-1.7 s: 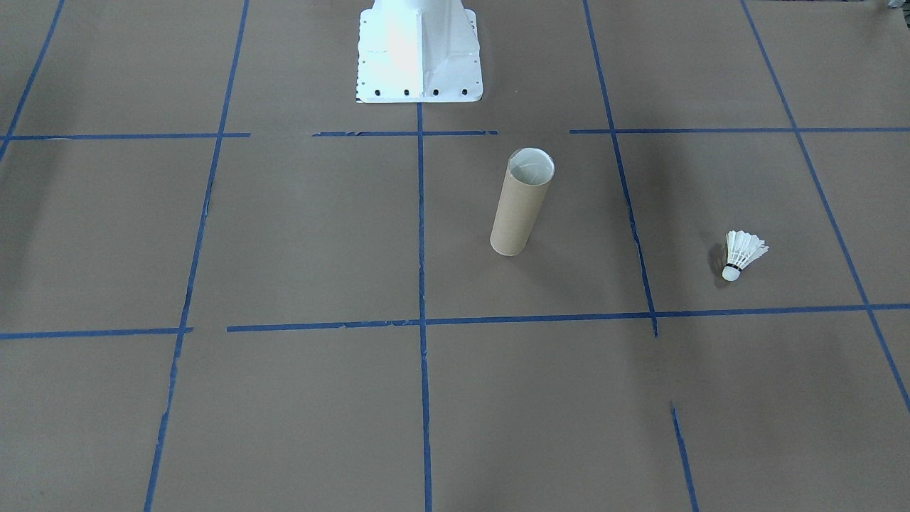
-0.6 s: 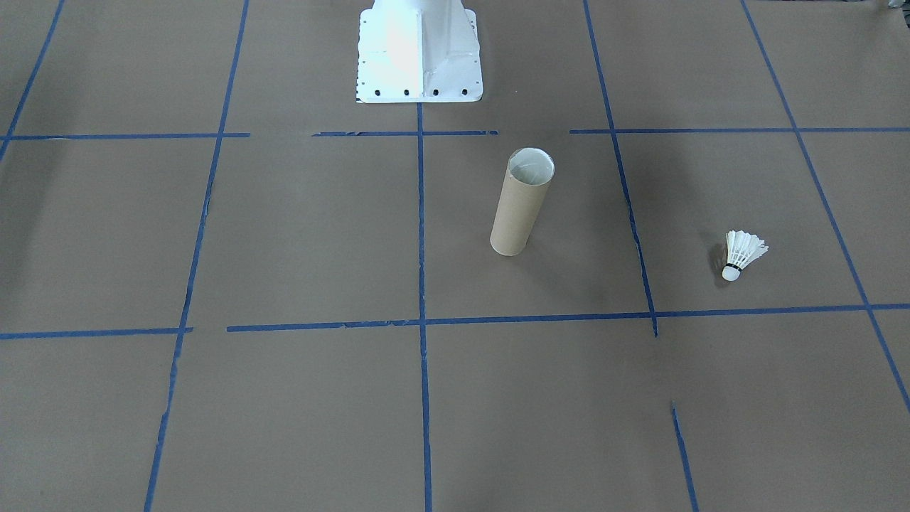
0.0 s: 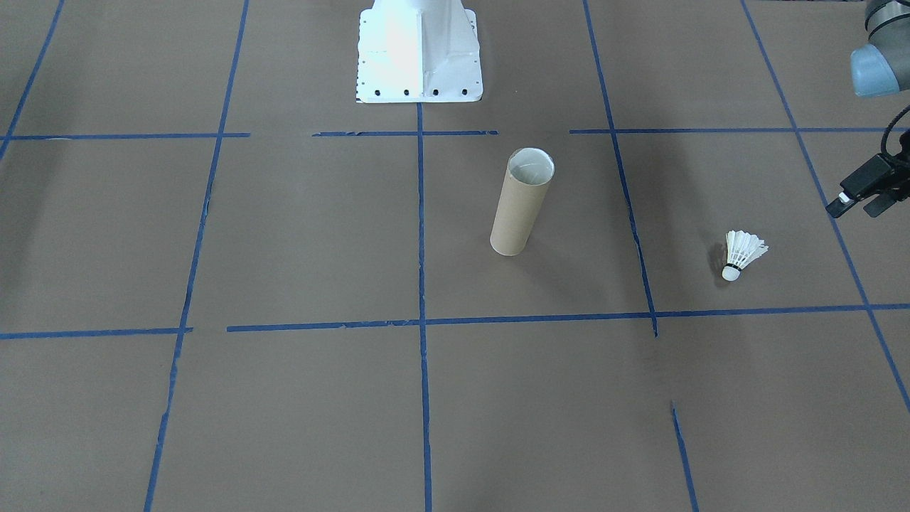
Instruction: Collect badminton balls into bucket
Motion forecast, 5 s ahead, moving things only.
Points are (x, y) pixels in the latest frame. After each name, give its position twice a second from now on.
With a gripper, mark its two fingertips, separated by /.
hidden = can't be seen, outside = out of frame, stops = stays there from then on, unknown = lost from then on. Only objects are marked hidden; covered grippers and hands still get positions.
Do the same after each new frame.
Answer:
white feather shuttlecock: (741, 253) (741, 253) (741, 253) (741, 253) (741, 253) (741, 254) (743, 255) (730, 237) (714, 197) (707, 149) (706, 114)
black two-finger gripper: (833, 213)/(870, 213) (818, 217)/(850, 216) (803, 220)/(831, 218) (781, 230)/(803, 228) (759, 242)/(773, 240) (742, 251)/(750, 250) (740, 254)/(746, 252) (726, 236)/(731, 236) (709, 195)/(715, 195) (700, 143)/(706, 143) (693, 105)/(699, 106)

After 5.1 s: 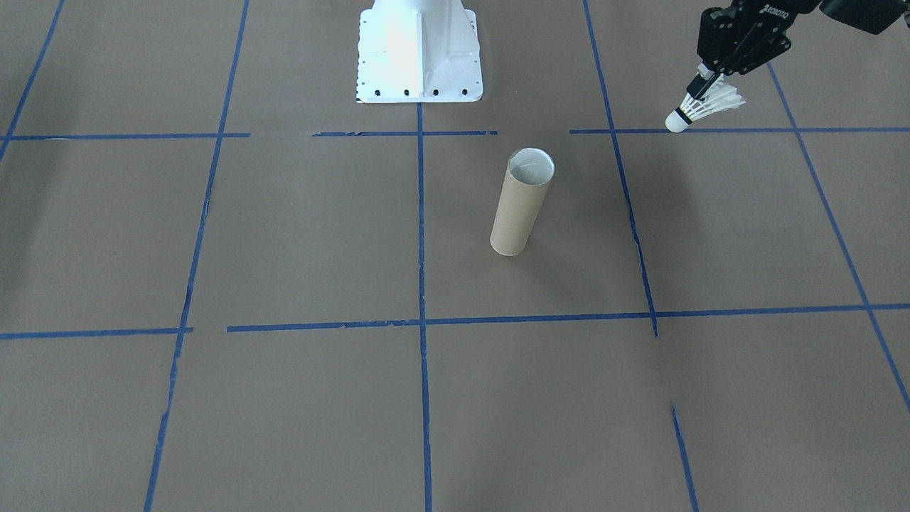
white feather shuttlecock: (705, 104) (652, 95) (612, 104) (574, 116) (554, 131) (543, 148) (532, 166) stops
black two-finger gripper: (691, 94)/(697, 95) (631, 90)/(637, 90) (590, 103)/(597, 101) (552, 117)/(559, 115) (532, 129)/(543, 126) (523, 138)/(539, 136) (513, 148)/(535, 147) (562, 163)/(608, 168) (619, 178)/(691, 191) (687, 192)/(766, 209) (774, 205)/(826, 220)

